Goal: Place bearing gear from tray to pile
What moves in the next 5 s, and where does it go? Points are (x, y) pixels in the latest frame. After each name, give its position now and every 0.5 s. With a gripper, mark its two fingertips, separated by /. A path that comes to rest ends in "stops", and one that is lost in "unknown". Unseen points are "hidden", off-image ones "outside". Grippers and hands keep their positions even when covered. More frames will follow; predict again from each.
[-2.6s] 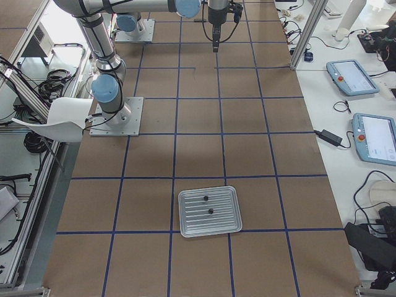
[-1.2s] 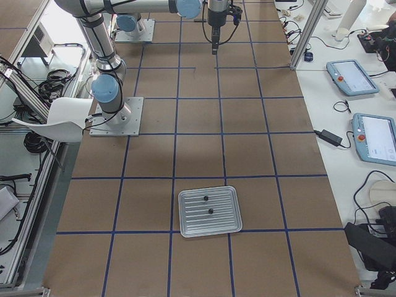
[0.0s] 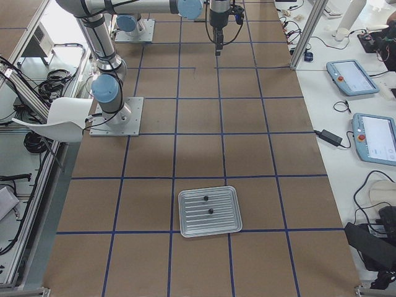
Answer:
small black bearing gear: (205, 199) (205, 199) (205, 199) (205, 199) (205, 199) (205, 199) (206, 198) (206, 197) (207, 194) (220, 160) (233, 126)
robot's right gripper: (216, 44)/(218, 55) (220, 67)/(226, 79) (219, 129)/(229, 145) (213, 180)/(230, 191) (207, 193)/(226, 198) (201, 197)/(219, 203) (199, 196)/(215, 202) (202, 198)/(211, 201) (206, 194)/(211, 196) (219, 161)/(223, 164) (233, 118)/(237, 121)

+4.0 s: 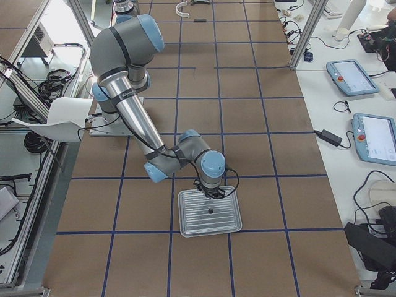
small black bearing gear: (207, 196) (220, 162) (233, 128) (229, 105) (222, 86) (215, 67) stops
robot's left gripper: outside outside outside outside outside outside outside (213, 1)/(214, 8) (215, 36)/(216, 44) (217, 54)/(218, 63) (217, 62)/(217, 71)
robot's right gripper: (206, 195)/(211, 197) (218, 163)/(222, 166) (232, 121)/(236, 123) (234, 88)/(237, 91) (221, 63)/(223, 65) (215, 63)/(217, 67) (225, 63)/(232, 72) (238, 97)/(249, 108) (225, 161)/(239, 175) (217, 201)/(232, 216) (212, 206)/(226, 220)

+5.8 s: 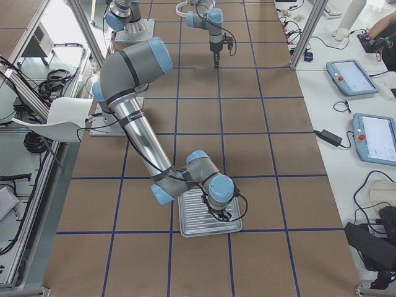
small black bearing gear: (217, 67) (222, 45) hidden hidden hidden hidden hidden hidden hidden hidden hidden
small black bearing gear: (210, 211) hidden hidden hidden (247, 108) (239, 84) (229, 63) (223, 61) (222, 63) (220, 65) (220, 66)
robot's left gripper: (217, 66)/(217, 68) (222, 49)/(222, 52) (220, 26)/(220, 28) (211, 24)/(211, 26) (210, 16)/(210, 18) (205, 10)/(204, 11) (207, 5)/(206, 10) (218, 7)/(217, 12) (220, 19)/(221, 25) (220, 33)/(221, 40) (216, 52)/(218, 59)
robot's right gripper: (210, 208)/(221, 218) (210, 210)/(216, 216) (211, 211)/(215, 214) (225, 184)/(229, 188) (245, 127)/(248, 130) (240, 79)/(242, 82) (226, 59)/(227, 62) (222, 61)/(222, 64) (221, 62)/(224, 68) (224, 50)/(227, 60) (217, 37)/(219, 47)

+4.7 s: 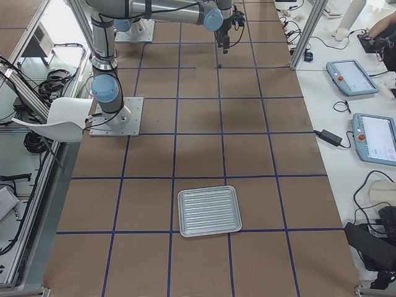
robot's left gripper: (218, 39)/(220, 46) (216, 56)/(218, 63) (219, 62)/(221, 68) (221, 65)/(221, 67) (225, 37)/(225, 39) (216, 13)/(216, 15) (203, 4)/(203, 6) (199, 10)/(199, 11) (200, 9)/(200, 11) (202, 9)/(201, 10) (205, 6)/(204, 8)
robot's right gripper: (222, 45)/(225, 55) (216, 36)/(218, 47) (217, 36)/(219, 47) (217, 39)/(219, 50) (220, 35)/(221, 45) stops

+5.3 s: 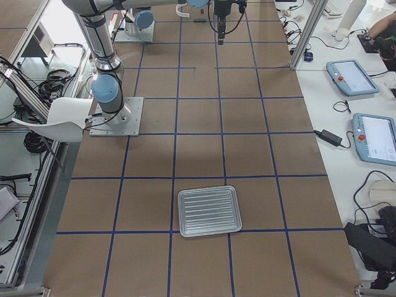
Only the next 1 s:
robot's left gripper: (209, 0)/(209, 3) outside outside

